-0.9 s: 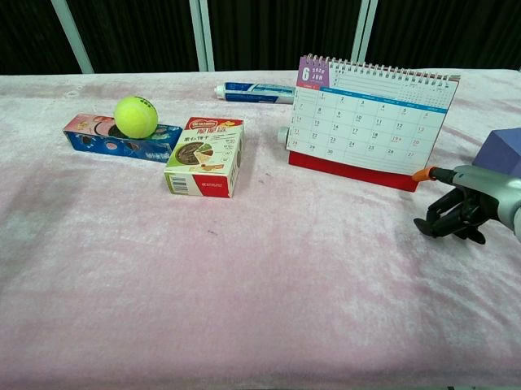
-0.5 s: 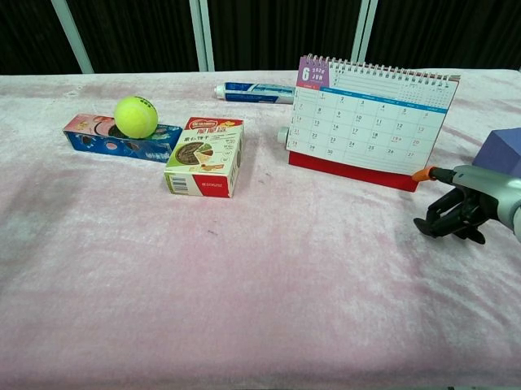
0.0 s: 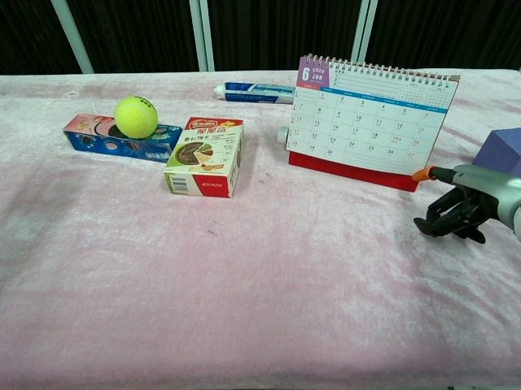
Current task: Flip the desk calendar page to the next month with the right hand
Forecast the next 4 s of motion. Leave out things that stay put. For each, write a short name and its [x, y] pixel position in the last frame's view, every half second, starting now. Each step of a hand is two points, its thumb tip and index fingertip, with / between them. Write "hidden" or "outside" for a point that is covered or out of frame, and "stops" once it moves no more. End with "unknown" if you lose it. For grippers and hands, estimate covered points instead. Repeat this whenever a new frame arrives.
June calendar page: [367, 116] [366, 117] [366, 94] [366, 37] [377, 29] [381, 52] hidden hidden hidden
right robot hand: [413, 178]/[414, 219] [408, 175]/[412, 214] [390, 158]/[397, 183] [376, 110]/[388, 132] [387, 25]/[392, 80] [393, 24]/[405, 99] [405, 31]/[416, 105] [413, 35]/[422, 109] outside

